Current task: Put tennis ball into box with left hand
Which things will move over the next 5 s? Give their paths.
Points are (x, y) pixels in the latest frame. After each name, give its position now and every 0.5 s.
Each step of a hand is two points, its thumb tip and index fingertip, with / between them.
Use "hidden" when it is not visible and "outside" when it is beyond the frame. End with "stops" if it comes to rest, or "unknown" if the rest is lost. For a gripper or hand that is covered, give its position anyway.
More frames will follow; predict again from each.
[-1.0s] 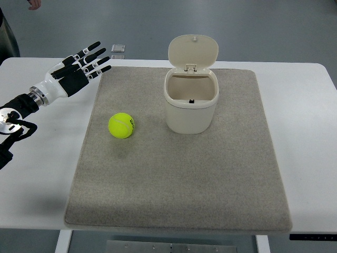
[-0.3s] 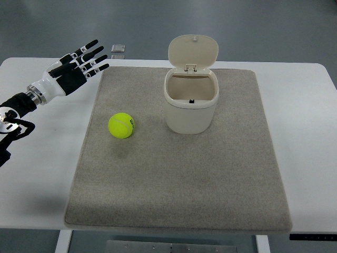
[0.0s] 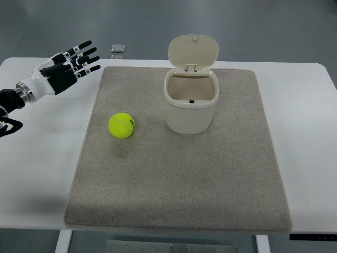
yellow tennis ball: (121, 125) (121, 125) (121, 125) (121, 125) (121, 125) (118, 124) (122, 74) (161, 77) (180, 77) (186, 78) (192, 90)
left robot hand: (88, 58)/(91, 42) (81, 82)/(88, 41) (97, 133)/(120, 91) (108, 139)/(138, 103) (111, 141)/(140, 117) (112, 138)/(134, 121) (115, 89)/(141, 70) (150, 89)/(181, 76) (170, 89)/(199, 75) (176, 90)/(205, 76) (174, 93)/(212, 73)

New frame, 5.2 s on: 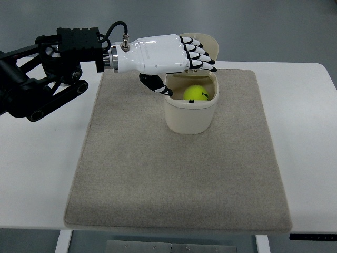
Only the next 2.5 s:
left robot hand: (173, 95)/(216, 71) (158, 96)/(200, 59) (138, 89)/(152, 37) (127, 88)/(126, 46) (111, 75)/(110, 53) (101, 69)/(104, 53)

